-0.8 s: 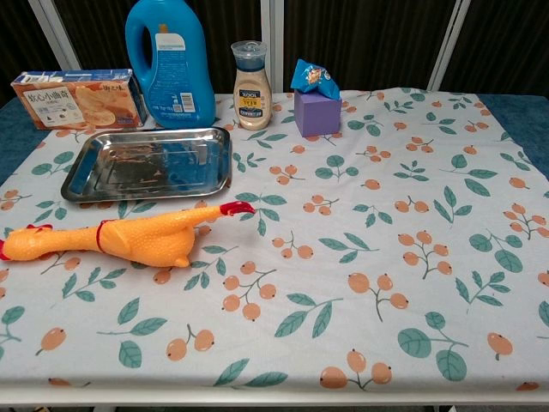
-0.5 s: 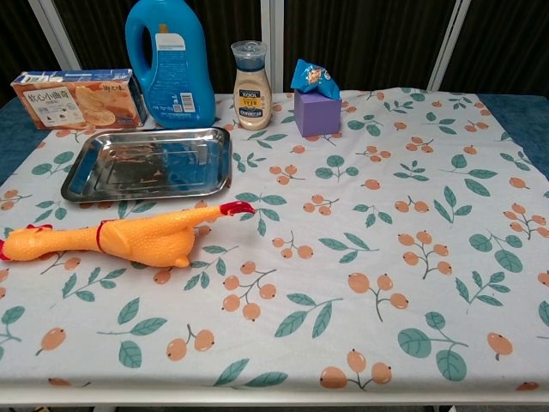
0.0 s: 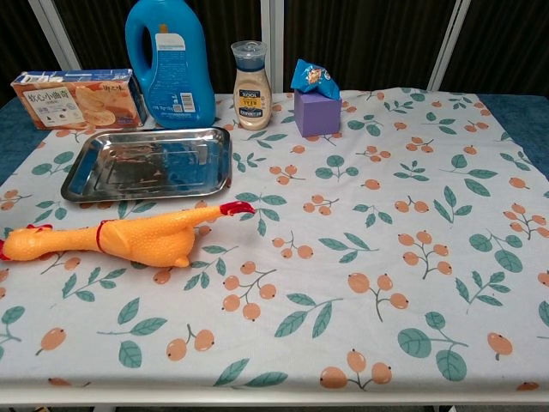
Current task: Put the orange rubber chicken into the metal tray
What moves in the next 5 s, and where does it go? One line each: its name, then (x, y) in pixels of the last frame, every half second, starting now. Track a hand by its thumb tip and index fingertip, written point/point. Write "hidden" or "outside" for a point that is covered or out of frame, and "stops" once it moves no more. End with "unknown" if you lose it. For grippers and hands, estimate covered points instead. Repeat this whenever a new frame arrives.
orange rubber chicken: (129, 238) (129, 238) (129, 238) (129, 235) (132, 221) (143, 188) (202, 130) (253, 94) (269, 79) (267, 73) (261, 75)
left robot hand: outside (47, 245)/(85, 171) (59, 252)/(89, 198) (69, 254)/(90, 220) (78, 242)/(84, 220) (78, 204)/(86, 180) (127, 146)/(136, 120) (178, 109)/(184, 85) (196, 94)/(200, 71) (195, 88)/(199, 65) (190, 89)/(193, 65)
right robot hand: outside outside outside outside outside outside (480, 91)/(510, 0) (417, 93)/(433, 0) (347, 100)/(335, 0) (328, 100)/(296, 18) (313, 101)/(279, 39)

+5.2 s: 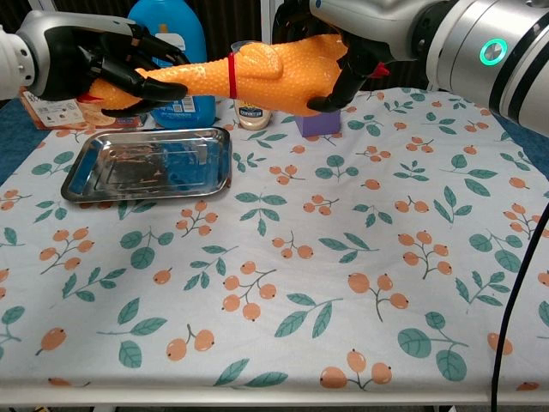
orange rubber chicken: (258, 78) (259, 82) (257, 82) (256, 83) (254, 87) (251, 96) (241, 99) (187, 109) (145, 125) (137, 142) (137, 150)
left robot hand: (187, 90)/(190, 66) (188, 94)/(192, 70) (186, 95)/(189, 71) (186, 95)/(189, 71) (185, 97)/(188, 73) (182, 101)/(186, 76) (172, 110)/(176, 85) (133, 118)/(135, 96) (102, 132)/(106, 111) (88, 148)/(95, 108) (80, 153)/(84, 88)
right robot hand: (308, 104)/(275, 45) (308, 110)/(275, 52) (320, 117)/(269, 18) (320, 118)/(269, 17) (306, 113)/(270, 53) (298, 123)/(269, 70) (328, 125)/(279, 16) (411, 97)/(408, 1) (471, 77)/(498, 0) (491, 77)/(521, 0) (505, 77)/(536, 0)

